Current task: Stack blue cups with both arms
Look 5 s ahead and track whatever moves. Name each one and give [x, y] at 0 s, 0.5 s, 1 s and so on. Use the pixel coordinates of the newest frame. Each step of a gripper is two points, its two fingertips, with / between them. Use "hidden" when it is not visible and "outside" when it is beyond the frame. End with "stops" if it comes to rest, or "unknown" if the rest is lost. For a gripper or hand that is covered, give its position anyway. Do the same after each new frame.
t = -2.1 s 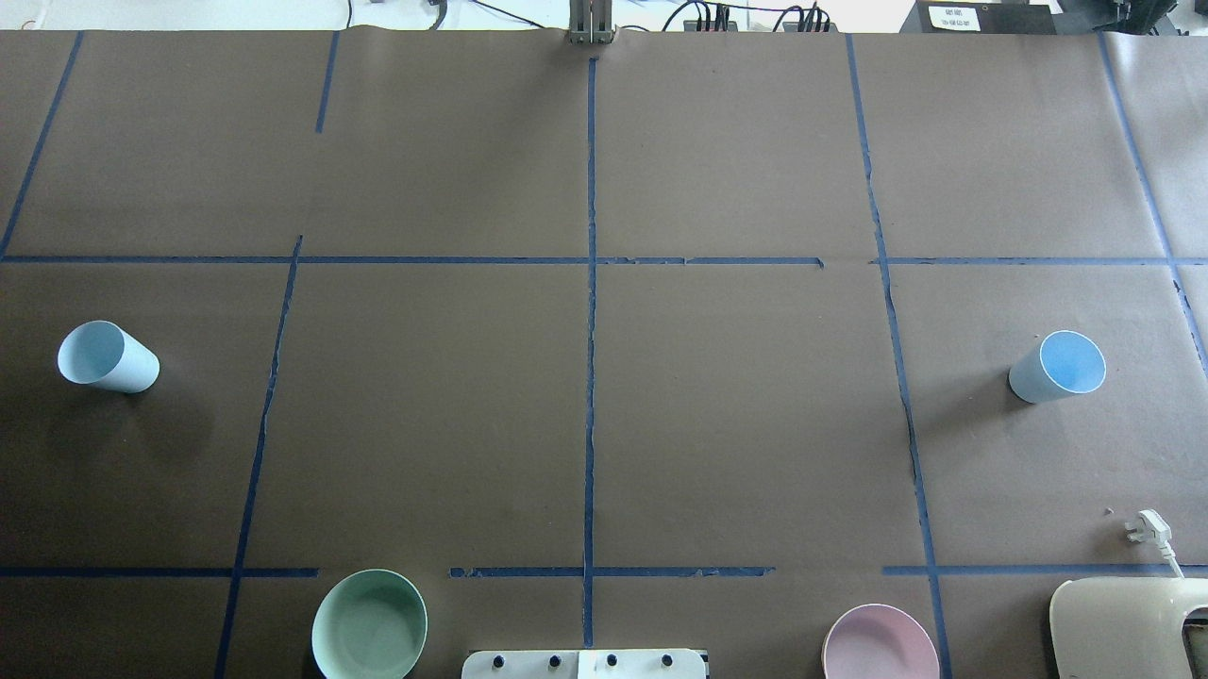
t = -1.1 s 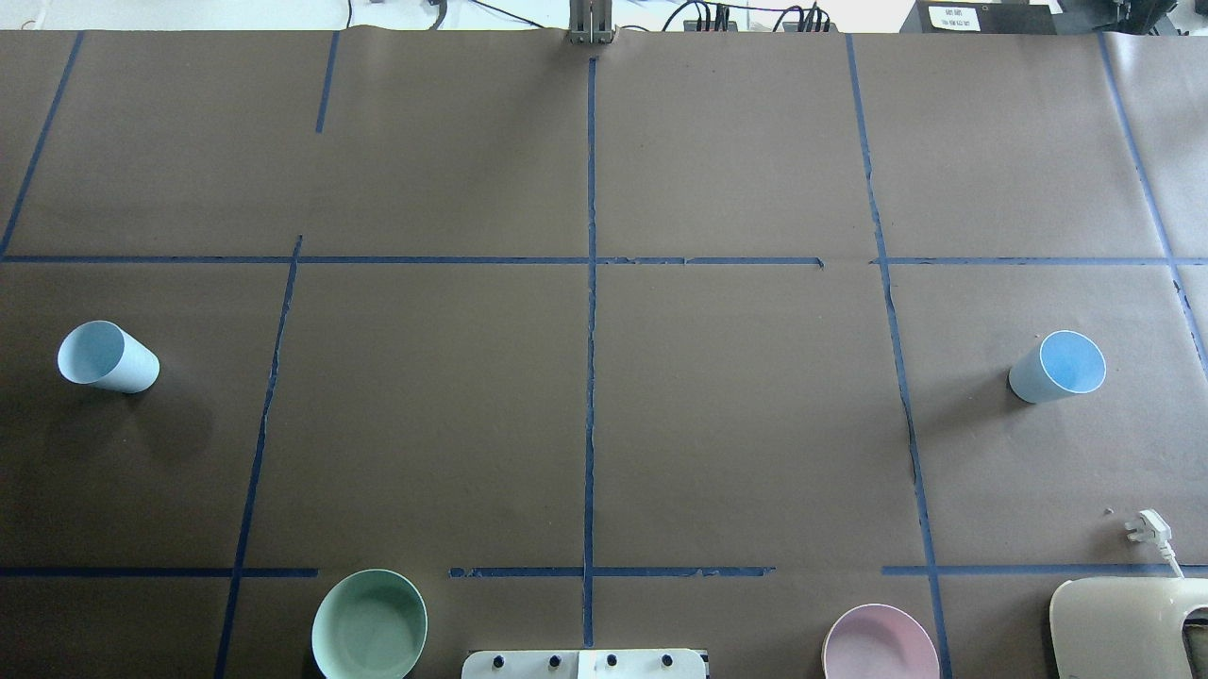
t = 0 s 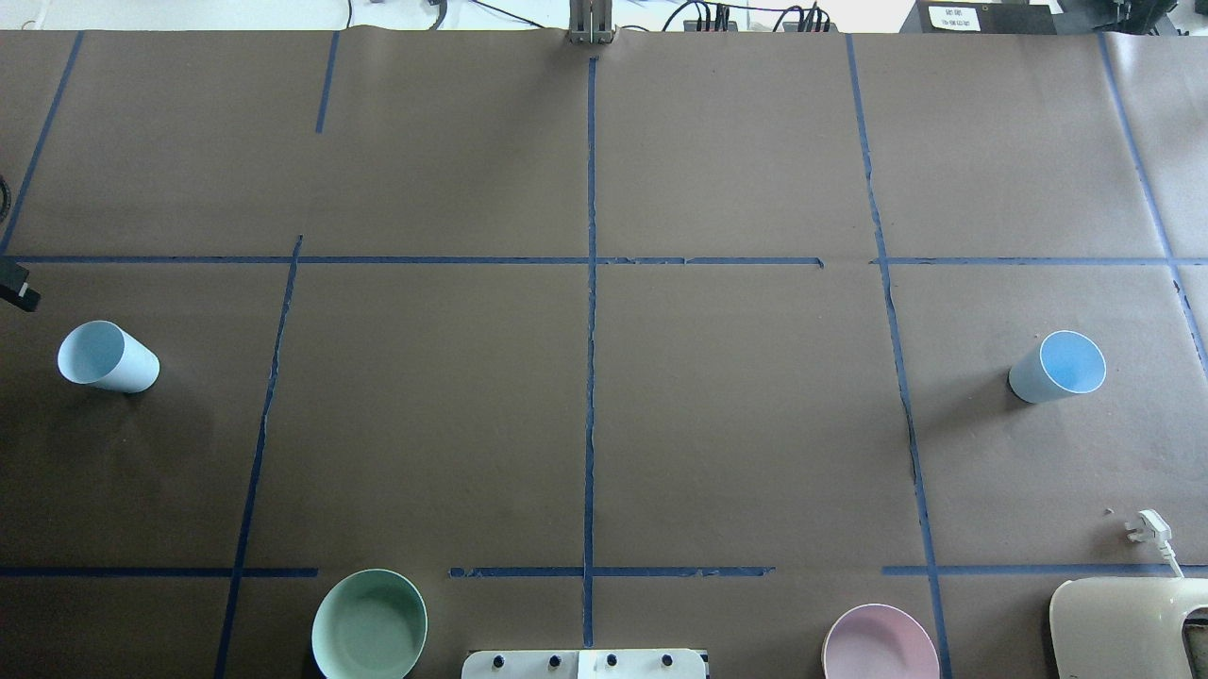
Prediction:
pale blue cup: [108, 356] [108, 356] [110, 369] [204, 351] [397, 309] [578, 326] [597, 350] stops
robot's left gripper: outside/[25, 304] [23, 363]/[93, 365] [48, 381]/[103, 384] [129, 362]/[132, 362] [380, 323]/[383, 322] [560, 346]/[563, 345] [567, 363]/[570, 363] [566, 369]/[571, 368] [552, 368]/[593, 359] [532, 322]/[594, 306] [512, 308]/[573, 290]
robot's right gripper: outside outside outside outside outside outside outside [1205, 297]/outside [1194, 296]/outside [1118, 298]/[1183, 303] [1087, 343]/[1153, 346]

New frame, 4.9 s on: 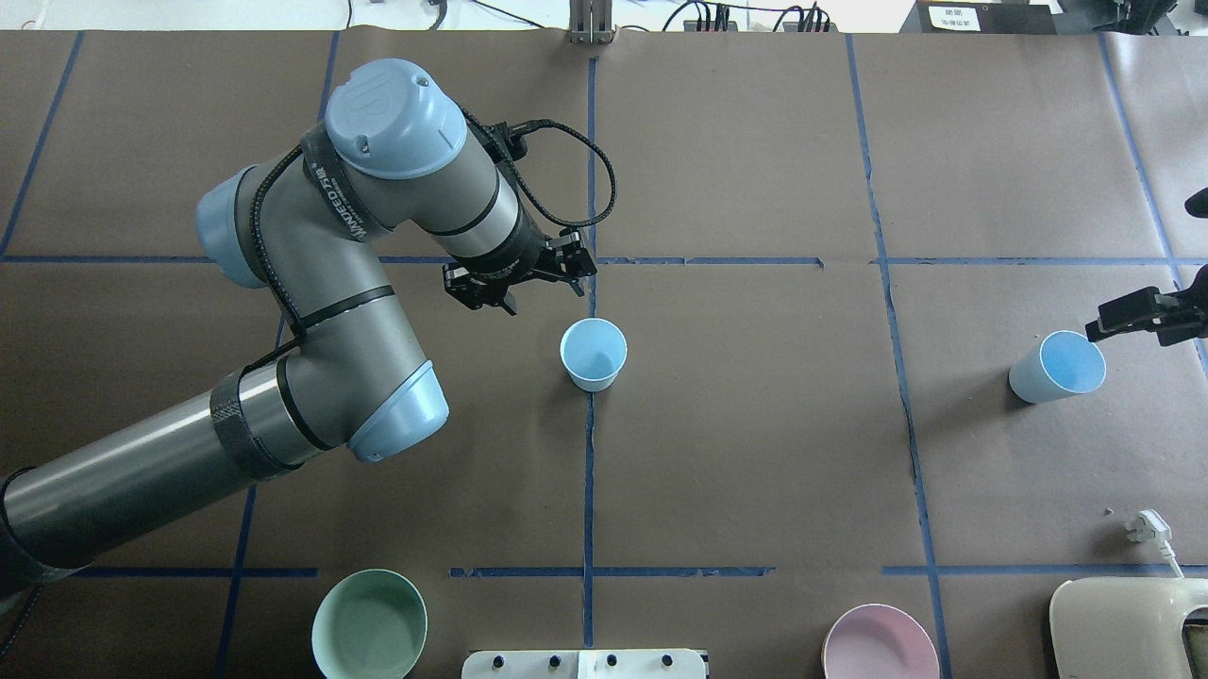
blue cup: [1057, 366] [1057, 366] [1056, 365] [1034, 356] [898, 320] [767, 302] [690, 311] [613, 319] [594, 327] [593, 336] [593, 345]
robot's left gripper: [517, 307]/[578, 290] [507, 309]/[567, 292] [502, 311]/[563, 293] [463, 306]/[524, 288] [385, 291]/[459, 265] [295, 304]/[369, 281] stops
robot's right gripper: [1090, 334]/[1156, 337] [1077, 360]/[1141, 363] [1077, 372]/[1130, 375] [1065, 368]/[1068, 368] [939, 323]/[941, 323] [718, 299]/[721, 300] [641, 302]/[644, 302] [630, 318]/[633, 319] [621, 344]/[623, 345] stops

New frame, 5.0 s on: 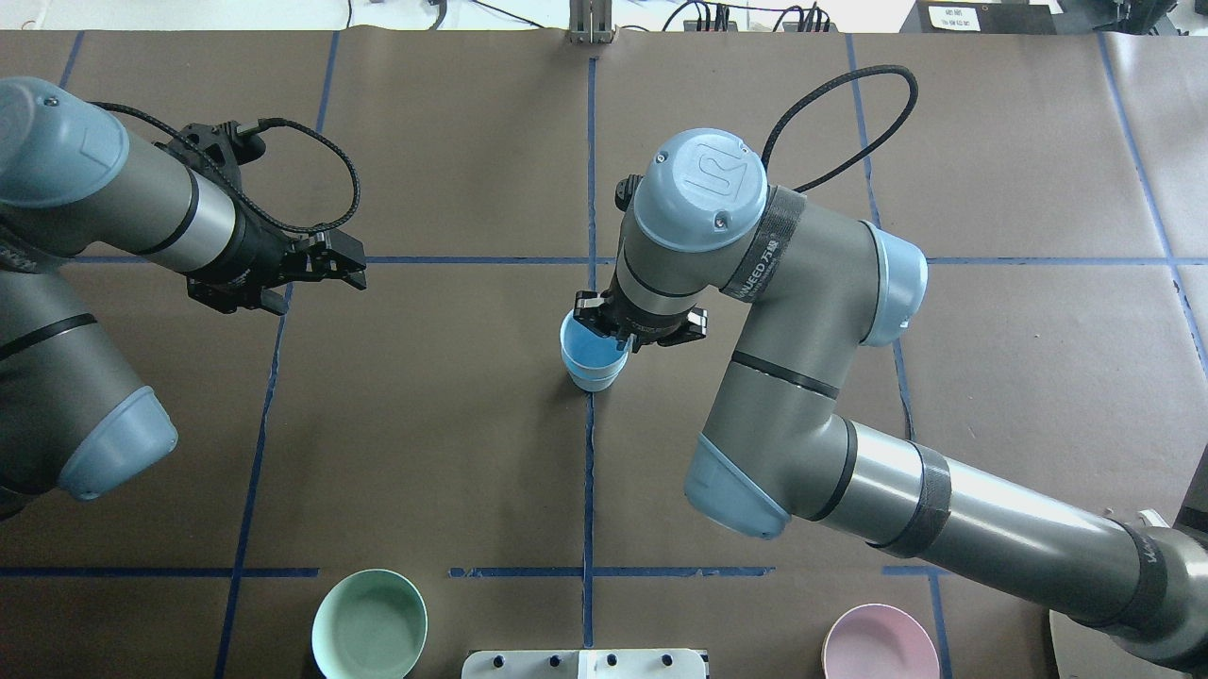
robot's left gripper: [286, 305]/[360, 282] [280, 308]/[355, 285] [179, 304]/[256, 299] outside/[64, 284] outside outside outside outside outside stops
robot's right gripper: [623, 343]/[631, 344] [606, 326]/[662, 334] [751, 288]/[829, 296] [943, 278]/[1020, 270] [1140, 280]/outside outside outside stops

